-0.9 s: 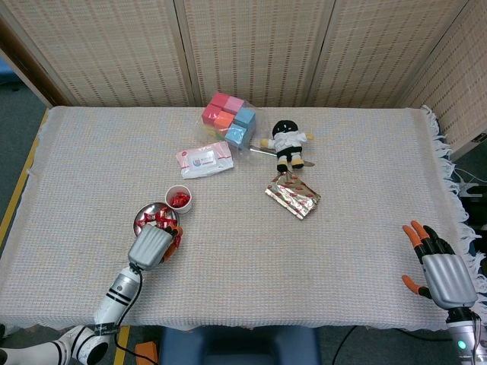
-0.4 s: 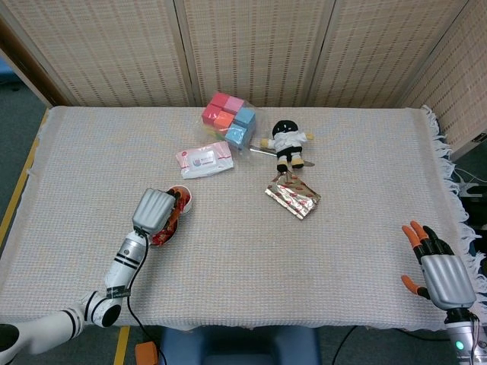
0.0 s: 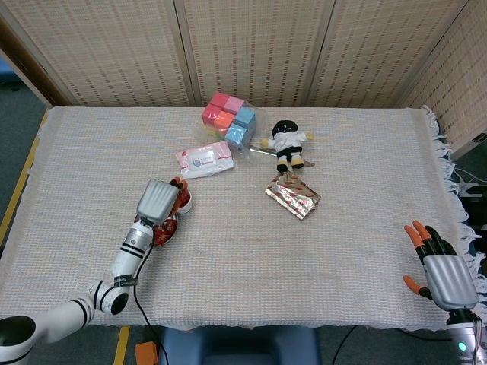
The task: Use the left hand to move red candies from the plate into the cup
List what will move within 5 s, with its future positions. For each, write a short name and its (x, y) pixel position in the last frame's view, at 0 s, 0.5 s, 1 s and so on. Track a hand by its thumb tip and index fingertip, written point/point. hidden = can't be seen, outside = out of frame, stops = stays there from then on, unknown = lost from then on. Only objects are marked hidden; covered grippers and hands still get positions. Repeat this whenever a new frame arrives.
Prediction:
red wrapped candy: hidden hidden (160, 223) (160, 223) (161, 223) (161, 221) (161, 220) (156, 219) (166, 202) (174, 196) (177, 198)
left robot hand: (181, 197)/(185, 183) (167, 210)/(172, 190) (153, 230)/(160, 207) (153, 240)/(160, 219) (161, 239)/(167, 220) (161, 237)/(165, 222) (160, 234)/(162, 221) (157, 228)/(158, 215) (165, 207)/(167, 191) (172, 203)/(175, 187) (163, 213)/(168, 190)

